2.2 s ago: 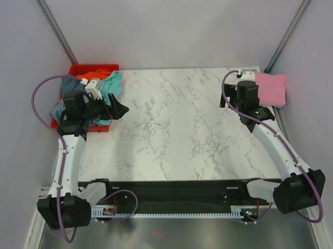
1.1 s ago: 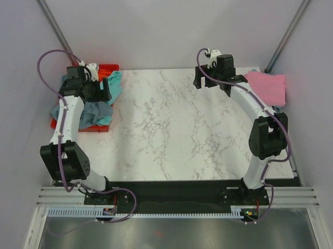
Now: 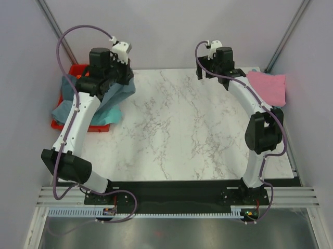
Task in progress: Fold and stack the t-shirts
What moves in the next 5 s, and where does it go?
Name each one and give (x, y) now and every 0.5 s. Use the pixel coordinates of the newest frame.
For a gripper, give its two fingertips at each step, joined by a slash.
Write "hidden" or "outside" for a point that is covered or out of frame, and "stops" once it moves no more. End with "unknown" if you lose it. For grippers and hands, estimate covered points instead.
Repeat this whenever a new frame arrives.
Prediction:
grey-blue t-shirt: (94, 103) (134, 86) (163, 99) (180, 124) (182, 126) (183, 126) (183, 126) (183, 126) (185, 119) (187, 112) (183, 120)
robot's left gripper: (132, 74)/(132, 74) (169, 53)/(169, 53) (208, 65)/(208, 65) (192, 88)/(201, 100) (140, 94)/(154, 101) (134, 100)/(148, 106) (133, 103)/(147, 109) (133, 104)/(147, 109) (132, 98)/(146, 103) (132, 88)/(147, 92) (139, 91)/(151, 94)
robot's right gripper: (197, 73)/(212, 69) (209, 66)/(224, 63) (234, 61)/(251, 61) (230, 62)/(244, 62) (197, 100)/(205, 100) (186, 105)/(193, 105) (179, 106)/(185, 105) (181, 108)/(183, 108) (189, 91)/(189, 91) (215, 62)/(215, 62) (219, 104)/(219, 104)

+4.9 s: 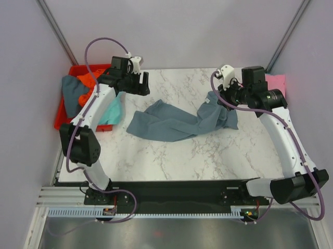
grey-blue t-shirt: (183, 120) (183, 120) (183, 119) (183, 118) (182, 115) (190, 99) (195, 100) (189, 116) (189, 119) (192, 119) (193, 118)
robot's left gripper: (136, 90)/(149, 92) (145, 98)/(154, 101) (157, 99)/(166, 104) (153, 98)/(160, 102) (157, 100)/(157, 100) (157, 67)/(157, 67) (145, 62)/(145, 62) (142, 70)/(157, 77) (142, 116)/(151, 120) (149, 146)/(154, 155) (151, 160)/(153, 169)
robot's right gripper: (217, 102)/(217, 102) (221, 104)/(221, 104) (221, 105)/(221, 105) (223, 106)/(223, 106) (222, 105)/(222, 105) (242, 80)/(242, 80) (257, 66)/(257, 66) (256, 78)/(256, 78) (250, 88)/(250, 88) (247, 79)/(247, 79) (246, 76)/(246, 76)

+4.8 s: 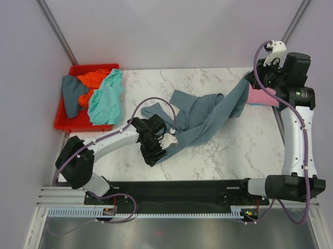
grey-blue t-shirt: (193, 118) (193, 118) (193, 118) (195, 117) (203, 108) (212, 93) (228, 107) (213, 130) (191, 132) (183, 132) (183, 132)
robot's left gripper: (150, 156)/(153, 165) (151, 162)/(154, 171) (157, 158)/(160, 166) (158, 160)/(158, 161) (155, 118)/(155, 118) (131, 74)/(131, 74) (85, 62)/(85, 62) (109, 65)/(109, 65) (132, 85)/(132, 85) (125, 78)/(136, 86) (131, 76)/(138, 81)
robot's right gripper: (246, 76)/(246, 76) (246, 76)/(246, 76) (247, 76)/(247, 76) (247, 76)/(247, 76) (264, 53)/(264, 53) (299, 36)/(299, 36) outside outside (248, 62)/(248, 62) (223, 67)/(223, 67) (220, 70)/(220, 70)

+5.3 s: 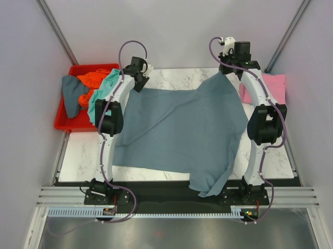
grey-blue t-shirt: (183, 132) (183, 132) (182, 131) (182, 131) (190, 112) (211, 95) (218, 93) (208, 92) (199, 91) (211, 80) (220, 108)
robot's left gripper: (131, 86)/(138, 90) (129, 87)/(135, 91) (129, 88)/(132, 89) (132, 89)/(132, 89) (134, 56)/(134, 56) (112, 48)/(112, 48) (86, 47)/(86, 47) (104, 37)/(104, 37) (127, 60)/(127, 60) (112, 66)/(112, 66) (92, 59)/(92, 59)
robot's right gripper: (220, 69)/(220, 69) (220, 72)/(220, 72) (220, 72)/(220, 72) (223, 72)/(223, 72) (258, 43)/(258, 43) (316, 26)/(316, 26) outside outside (262, 33)/(262, 33) (295, 49)/(295, 49) outside

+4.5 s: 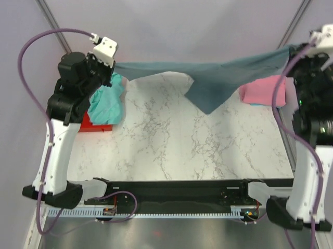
grey-blue t-shirt: (211, 78) (221, 107) (206, 129) (190, 117) (180, 109) (180, 111) (181, 116) stops
robot's left gripper: (113, 65)/(113, 65) (93, 61)/(93, 61) (117, 76)/(117, 76) (132, 76)/(132, 76) (131, 72)/(131, 72) (130, 84)/(130, 84) (124, 86)/(124, 86) (124, 94)/(124, 94) (120, 95)/(124, 97) (127, 84)/(134, 87) (137, 92)/(142, 95)
robot's right gripper: (293, 45)/(293, 45) outside (291, 31)/(291, 31) (228, 53)/(228, 53) (219, 60)/(219, 60) (223, 72)/(223, 72) (235, 74)/(235, 74) (235, 84)/(235, 84) (231, 94)/(236, 93) (226, 82)/(234, 81) (219, 91)/(225, 91)

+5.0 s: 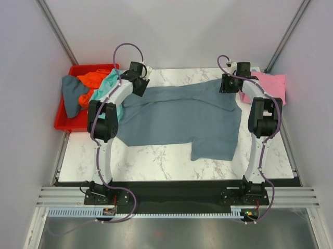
grey-blue t-shirt: (181, 117) (181, 117) (181, 117) (181, 117) (181, 117) (181, 117) (181, 117) (182, 116) (185, 114) (186, 112) (188, 111)
robot's left gripper: (136, 92)/(142, 94) (140, 100)/(145, 103) (140, 101)/(145, 104) (140, 102)/(145, 104) (140, 102)/(145, 104) (141, 101)/(146, 103) (138, 99)/(143, 101) (136, 101)/(143, 104) (137, 95)/(144, 97) (141, 91)/(149, 95) (142, 78)/(154, 83)
robot's right gripper: (220, 92)/(226, 91) (209, 94)/(215, 94) (207, 91)/(212, 91) (209, 91)/(211, 91) (211, 92)/(211, 92) (203, 101)/(203, 101) (204, 93)/(208, 93) (216, 95)/(220, 96) (222, 93)/(228, 94) (225, 89)/(231, 90) (225, 85)/(233, 86)

